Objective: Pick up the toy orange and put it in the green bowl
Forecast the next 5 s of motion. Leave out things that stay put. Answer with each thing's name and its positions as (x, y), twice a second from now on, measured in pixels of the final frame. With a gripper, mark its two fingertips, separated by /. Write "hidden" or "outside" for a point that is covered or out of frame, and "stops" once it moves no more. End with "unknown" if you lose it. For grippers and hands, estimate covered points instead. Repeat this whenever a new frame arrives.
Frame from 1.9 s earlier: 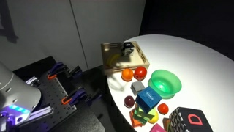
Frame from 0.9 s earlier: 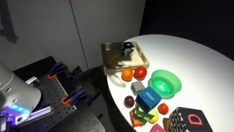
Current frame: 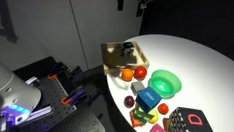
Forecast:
gripper: (137, 17)/(120, 11) (140, 28)/(124, 21) (140, 28)/(123, 21) (139, 35)/(124, 28) (137, 44)/(124, 35) (134, 54)/(123, 45) (132, 64)/(121, 54) (131, 69)/(120, 60) (132, 69)/(121, 60) (131, 71)/(121, 62) (132, 74)/(123, 64)

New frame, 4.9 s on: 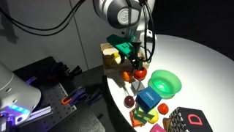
toy orange: (127, 75) (127, 75) (127, 75) (127, 75) (127, 75) (127, 75) (128, 75) (130, 75) (133, 74) (137, 72) (143, 69)
red toy apple: (140, 73) (140, 73) (140, 73) (140, 73) (140, 73) (140, 73) (141, 73) (142, 74) (145, 75) (146, 76) (146, 77)
gripper: (132, 73)/(122, 64) (132, 76)/(123, 67) (132, 77)/(122, 68) (131, 78)/(122, 69) (131, 78)/(122, 69) (132, 79)/(123, 70) (133, 78)/(125, 71) (133, 78)/(126, 71) (136, 77)/(129, 70) (141, 76)/(133, 68) (146, 74)/(139, 66)

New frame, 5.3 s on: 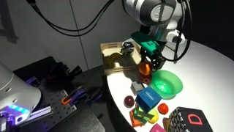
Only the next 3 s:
toy orange: (146, 68) (153, 71) (161, 78) (165, 85) (166, 89) stops
gripper: (150, 73)/(142, 64) (159, 75)/(150, 65) (163, 82)/(155, 72) (166, 84)/(157, 72) (166, 79)/(156, 67) (162, 72)/(151, 62) (157, 70)/(145, 60)

